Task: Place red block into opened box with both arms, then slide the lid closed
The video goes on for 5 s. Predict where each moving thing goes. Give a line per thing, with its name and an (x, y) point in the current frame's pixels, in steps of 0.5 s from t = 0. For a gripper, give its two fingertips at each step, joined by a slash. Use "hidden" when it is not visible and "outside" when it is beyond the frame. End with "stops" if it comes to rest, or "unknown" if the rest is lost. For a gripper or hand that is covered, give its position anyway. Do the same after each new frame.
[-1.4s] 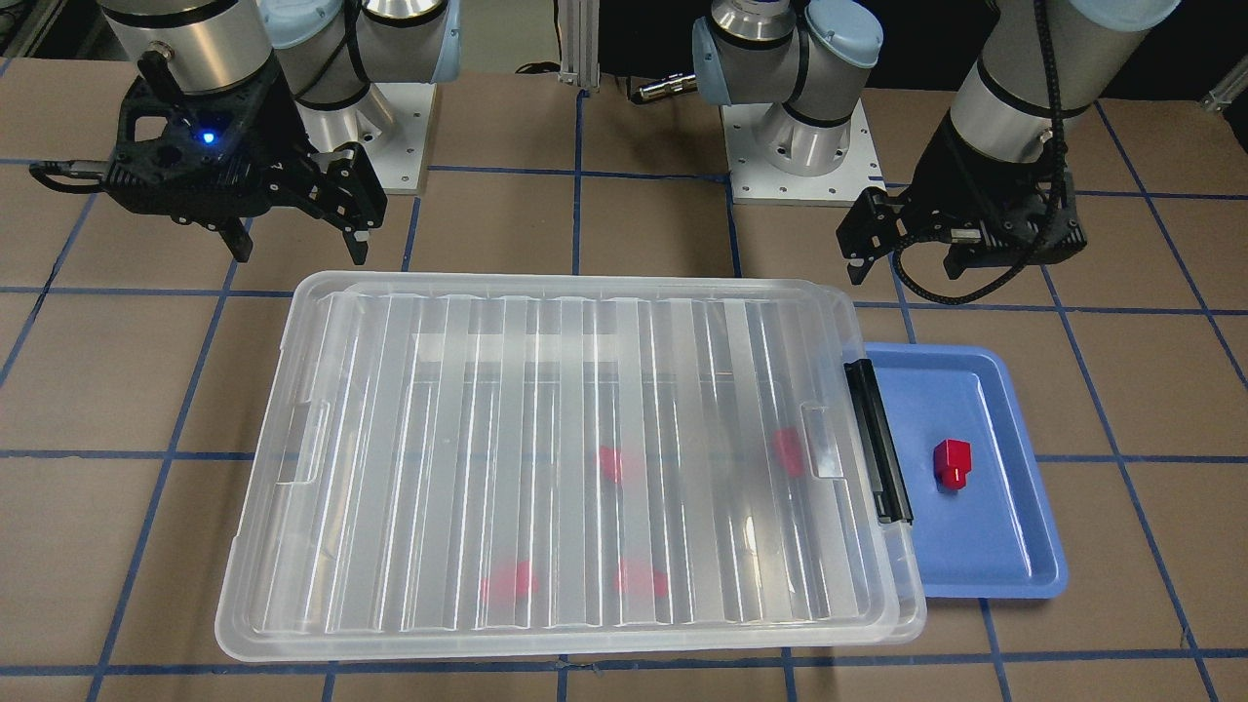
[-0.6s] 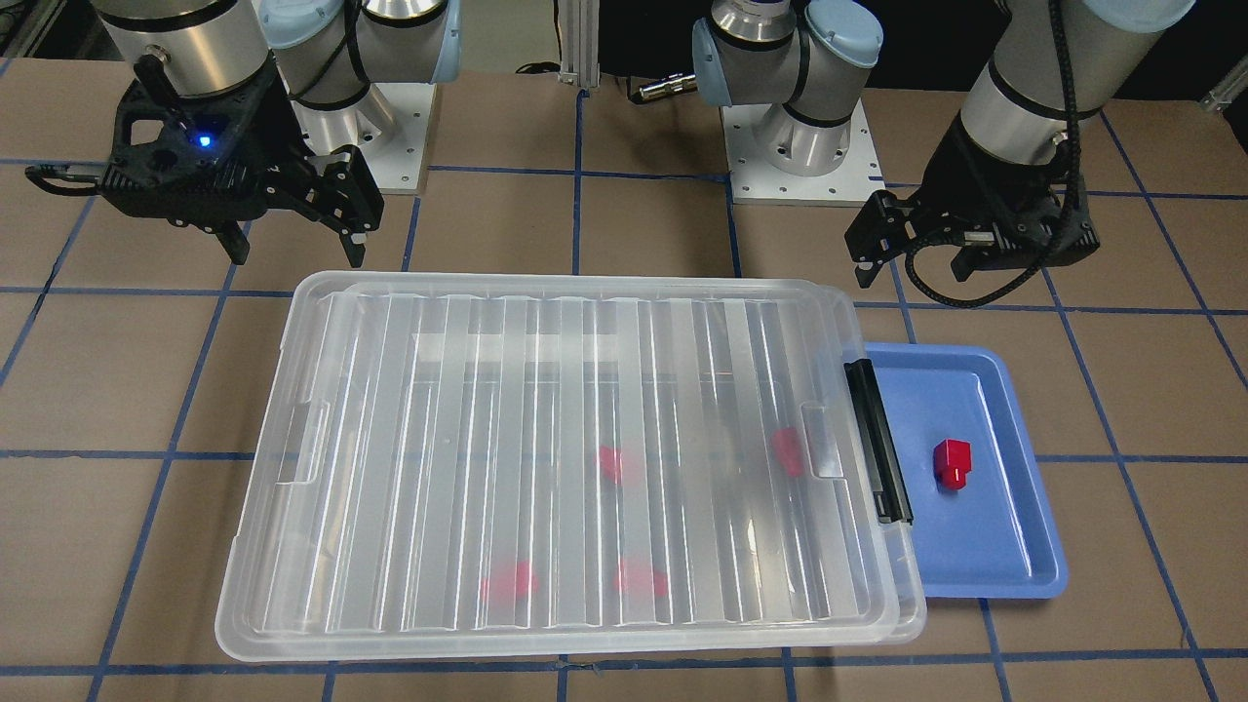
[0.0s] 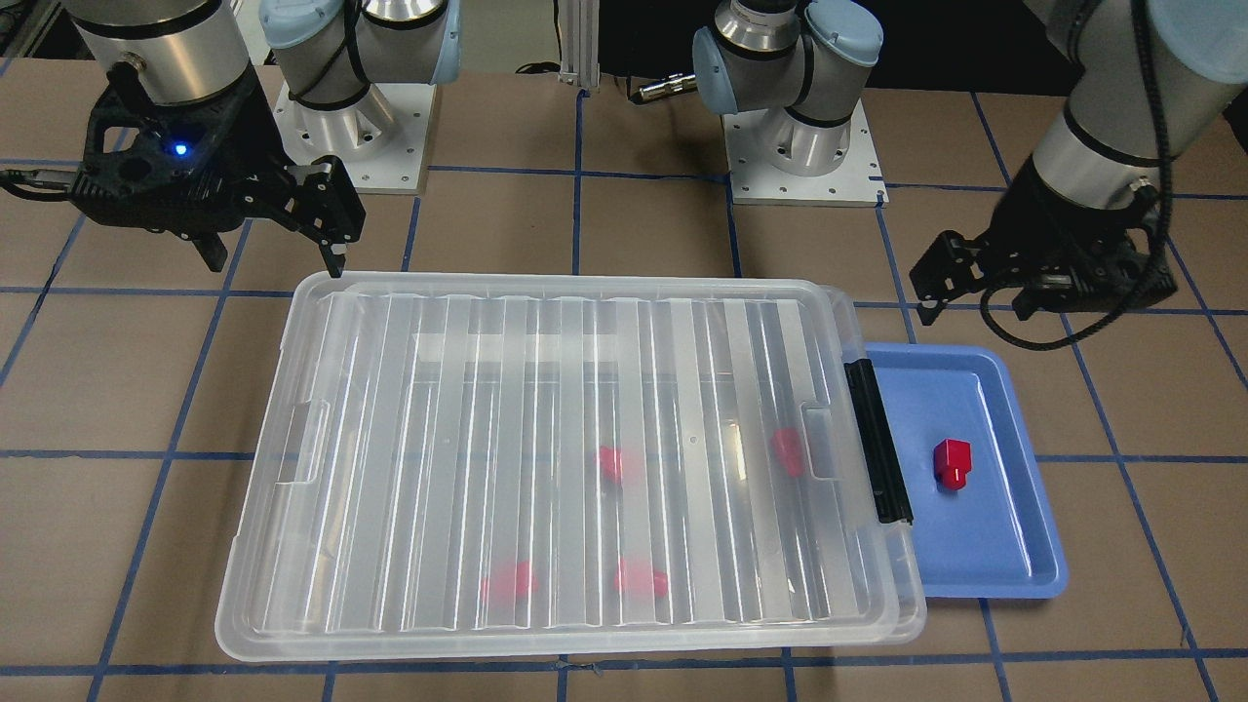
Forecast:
red block: (952, 462) (952, 462) (952, 462) (952, 462) (955, 465) (958, 467) (961, 470) (996, 476) (1002, 457) (979, 435) (814, 433)
clear ribbed plastic lid: (564, 460) (564, 460) (564, 460) (564, 460) (508, 460) (449, 460) (390, 460) (348, 457) (338, 456) stops
robot's left gripper: (1013, 314)/(926, 318) (1102, 357)/(1018, 350) (1073, 412)/(997, 405) (1019, 429)/(950, 420) (1000, 440)/(935, 429) (989, 453)/(930, 442) (963, 455)/(945, 452) (988, 464)/(969, 460) (1068, 437)/(1044, 434) (970, 416)/(943, 414) (823, 411)/(798, 410)
robot's right gripper: (336, 268)/(227, 263) (330, 338)/(225, 335) (290, 435)/(190, 438) (289, 451)/(194, 454) (243, 456)/(147, 458) (181, 460)/(82, 464) (102, 453)/(2, 454) (50, 444)/outside (36, 440)/outside (25, 437)/outside (54, 347)/outside

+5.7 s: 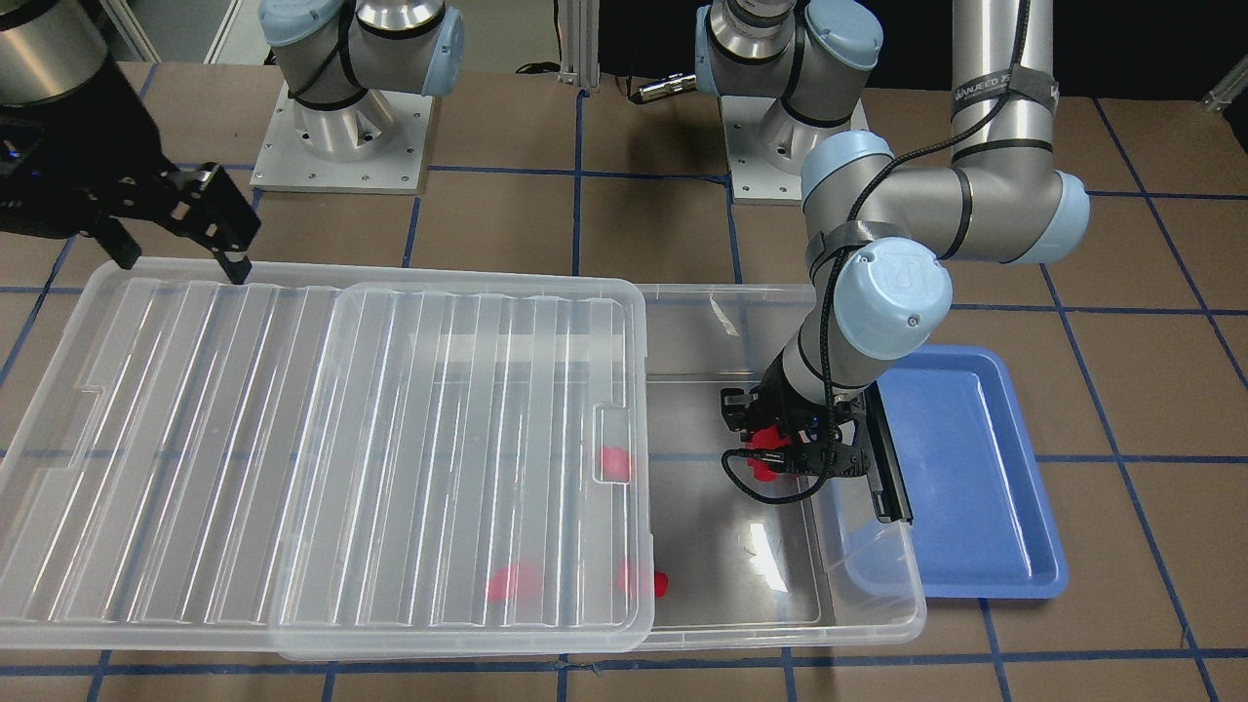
red block: (766, 452) (756, 461) (747, 470) stops
clear ribbed plastic lid: (337, 456) (337, 456) (337, 456) (337, 456) (337, 456) (337, 456) (337, 456) (337, 456) (343, 457) (373, 459) (440, 461)
robot's left gripper: (767, 435)/(746, 434) (756, 450)/(737, 449) (751, 455)/(732, 454) (773, 454)/(710, 452) (809, 451)/(732, 448) (916, 398)/(826, 396) (940, 314)/(847, 311) (931, 306)/(840, 304) stops
robot's right gripper: (240, 274)/(137, 260) (311, 270)/(209, 253) (315, 272)/(213, 255) (314, 272)/(211, 255) (314, 272)/(211, 255) (310, 275)/(207, 259) (147, 304)/(37, 294) outside outside (57, 439)/outside (126, 446)/(31, 451)

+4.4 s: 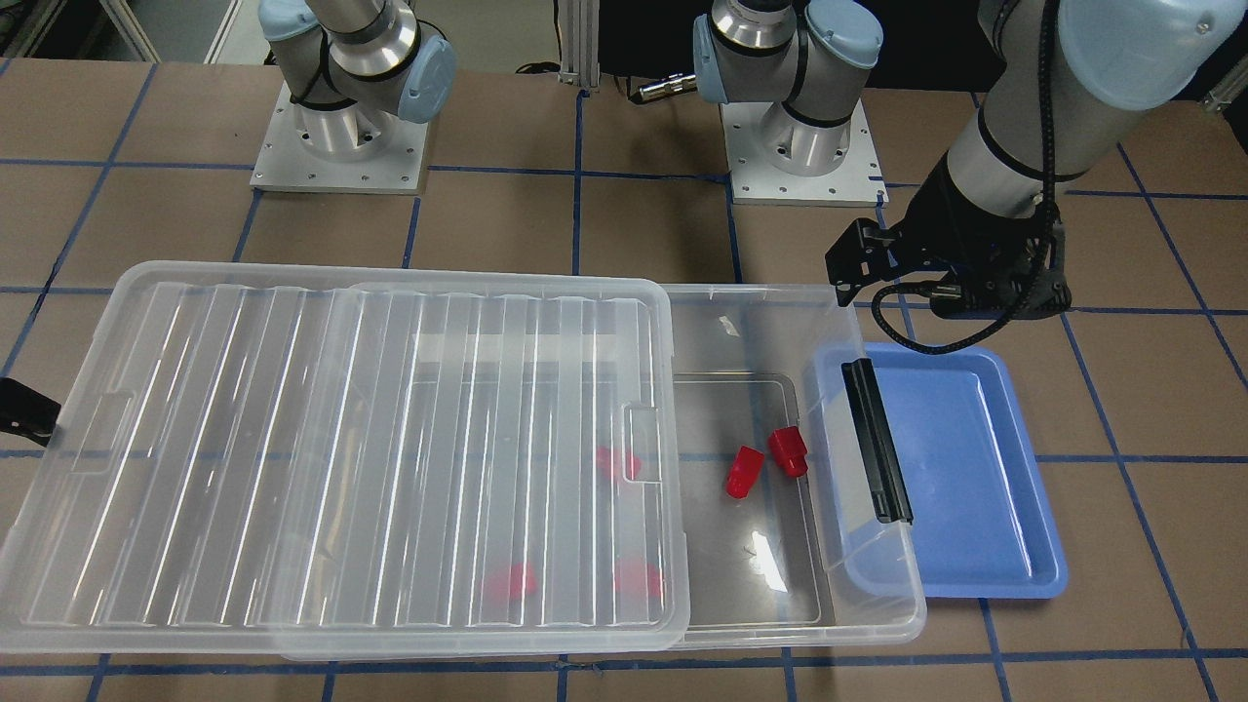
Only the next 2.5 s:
clear ribbed plastic lid: (365, 458) (431, 460) (498, 462) (550, 464) stops
robot's right gripper: (51, 438)/outside (115, 445)/(19, 450) (208, 453)/(113, 457) (238, 452)/(144, 458) (205, 442)/(102, 448) (248, 321)/(138, 319)

